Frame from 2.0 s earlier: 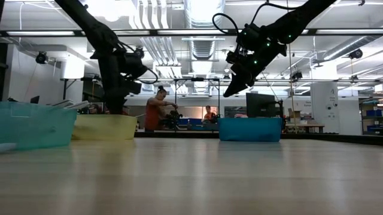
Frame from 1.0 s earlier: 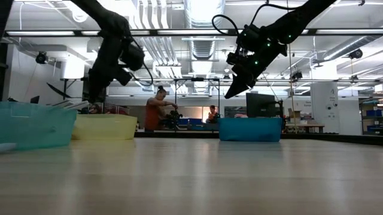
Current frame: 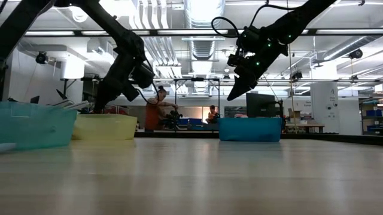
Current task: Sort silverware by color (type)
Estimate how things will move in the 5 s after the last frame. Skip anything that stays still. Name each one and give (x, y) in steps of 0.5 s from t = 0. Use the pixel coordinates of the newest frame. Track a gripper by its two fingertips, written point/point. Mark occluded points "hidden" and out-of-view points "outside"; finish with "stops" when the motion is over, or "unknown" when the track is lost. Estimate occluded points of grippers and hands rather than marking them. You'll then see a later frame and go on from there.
gray plastic spoon: (4, 148) (4, 148) (4, 148) (4, 148) (4, 148) (4, 148) (4, 148) (4, 148) (4, 148) (7, 149) (12, 114)
robot's left gripper: (95, 113)/(95, 113) (99, 119)/(99, 119) (104, 121)/(104, 121) (103, 121)/(104, 120) (114, 86)/(115, 86) (86, 61)/(88, 60) outside outside outside outside outside
robot's right gripper: (228, 99)/(228, 99) (228, 99)/(229, 99) (228, 100)/(229, 100) (230, 101)/(230, 101) (231, 101)/(232, 101) (224, 88)/(224, 89) (220, 75)/(220, 77) (218, 57)/(217, 60) (221, 59)/(220, 63) (221, 60)/(220, 63) (232, 66)/(230, 70)

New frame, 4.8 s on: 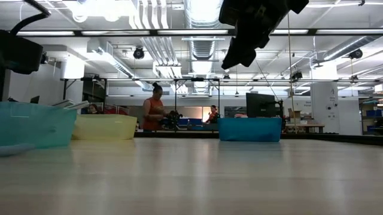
gray plastic spoon: (10, 150) (16, 60) (141, 34) (197, 56) (223, 77) (225, 90) (232, 90) (232, 88) stops
robot's left gripper: outside outside (137, 34)/(137, 33) (200, 53)/(200, 53) (224, 72)/(224, 73) (229, 86)/(229, 87) (235, 85)/(235, 85) (237, 81)/(237, 82) stops
robot's right gripper: (224, 62)/(223, 66) (244, 62)/(242, 66) (270, 2)/(266, 7) outside outside/(262, 2) (264, 17)/(263, 21) (256, 41)/(258, 43) (249, 65)/(258, 72) (243, 71)/(251, 79) (241, 75)/(246, 80) (242, 78)/(243, 79)

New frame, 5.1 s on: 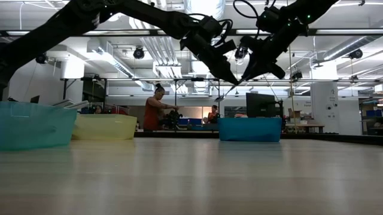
gray plastic spoon: (233, 87) (243, 106) (253, 116) (253, 116) (251, 119) (251, 123) hidden hidden hidden hidden hidden
robot's left gripper: (237, 80)/(237, 80) (218, 56)/(217, 55) outside outside outside outside outside outside (97, 1)/outside (89, 16)/(84, 12) (93, 35)/(89, 32)
robot's right gripper: (242, 78)/(243, 79) (255, 98)/(256, 99) (257, 108)/(260, 110) (256, 107)/(261, 111) (254, 112)/(259, 115) (258, 113)/(264, 116) (257, 104)/(263, 107) (251, 45)/(251, 49) (283, 50)/(280, 54) (295, 62)/(293, 64) (292, 74)/(291, 75)

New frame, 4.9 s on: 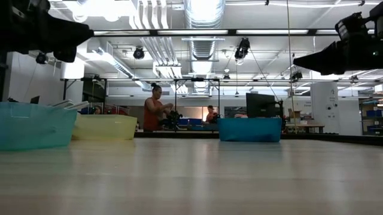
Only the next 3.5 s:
robot's left gripper: (92, 33)/(88, 30) (96, 52)/(93, 48) (97, 54)/(94, 51) stops

